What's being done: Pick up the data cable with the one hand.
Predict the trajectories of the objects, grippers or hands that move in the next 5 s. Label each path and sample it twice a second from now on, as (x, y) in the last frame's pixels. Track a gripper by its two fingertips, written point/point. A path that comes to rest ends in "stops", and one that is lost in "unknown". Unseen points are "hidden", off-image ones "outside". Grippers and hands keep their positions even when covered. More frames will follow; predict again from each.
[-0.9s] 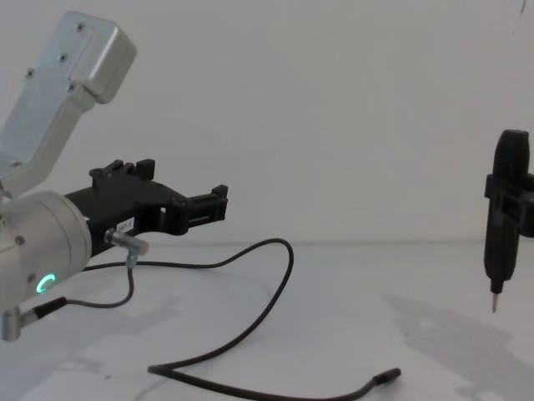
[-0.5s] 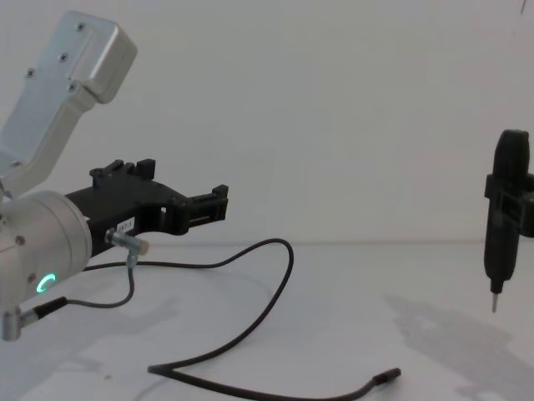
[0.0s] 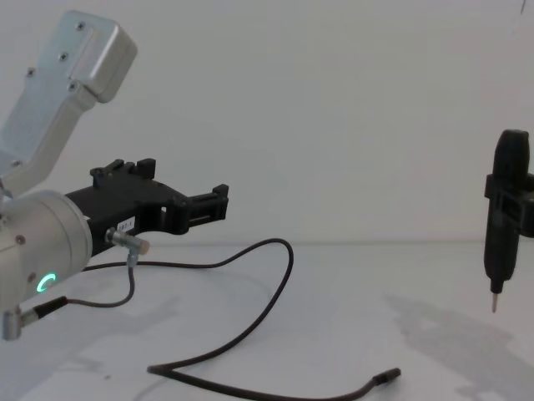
black data cable: (244, 333) (244, 333) (244, 333) (244, 333) (244, 333) (244, 333) (244, 333) (244, 333) (236, 328) (226, 323) (223, 312)
black tester pen: (506, 212) (506, 212) (506, 212) (506, 212) (506, 212) (506, 212) (506, 212) (506, 212) (506, 212) (506, 212) (509, 198)
left gripper: (223, 195)/(149, 167) (233, 212)/(162, 179) (243, 229)/(176, 191) (246, 261)/(188, 213) (241, 317)/(197, 249) (242, 359)/(209, 280) (253, 378)/(226, 304) (263, 397)/(243, 327) (266, 392)/(253, 344) (267, 381)/(261, 359) (287, 350)/(282, 334)
right gripper: (509, 204)/(490, 186) (509, 204)/(490, 186) (509, 204)/(490, 186) (509, 204)/(490, 186) (509, 204)/(490, 186) (509, 204)/(490, 186) (509, 204)/(490, 186) (509, 204)/(490, 186) (509, 204)/(490, 186) (509, 204)/(490, 186) (516, 185)/(496, 169)

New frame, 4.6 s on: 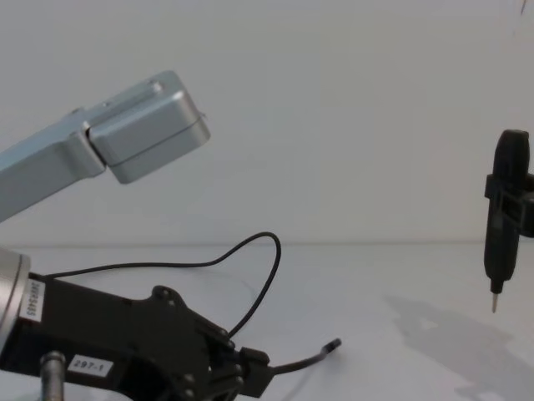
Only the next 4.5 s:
black data cable: (224, 322) (223, 309) (222, 295) (224, 279) (228, 265) (231, 260) stops
black tester pen: (506, 212) (510, 194) (515, 176) (519, 145) (523, 92) (516, 61) (497, 70) (484, 75) (478, 80) (477, 85)
left gripper: (267, 378)/(263, 363) (292, 342)/(287, 327) (316, 306)/(311, 291) (340, 269)/(334, 253) (355, 240)/(349, 224) (360, 231)/(354, 215) stops
right gripper: (509, 204)/(490, 186) (518, 180)/(498, 165) (527, 156)/(506, 143) (532, 118)/(515, 106) (532, 82)/(522, 70) outside (521, 22)/(500, 14) (505, 26)/(485, 19) (497, 33)/(478, 26) (494, 39)/(475, 32)

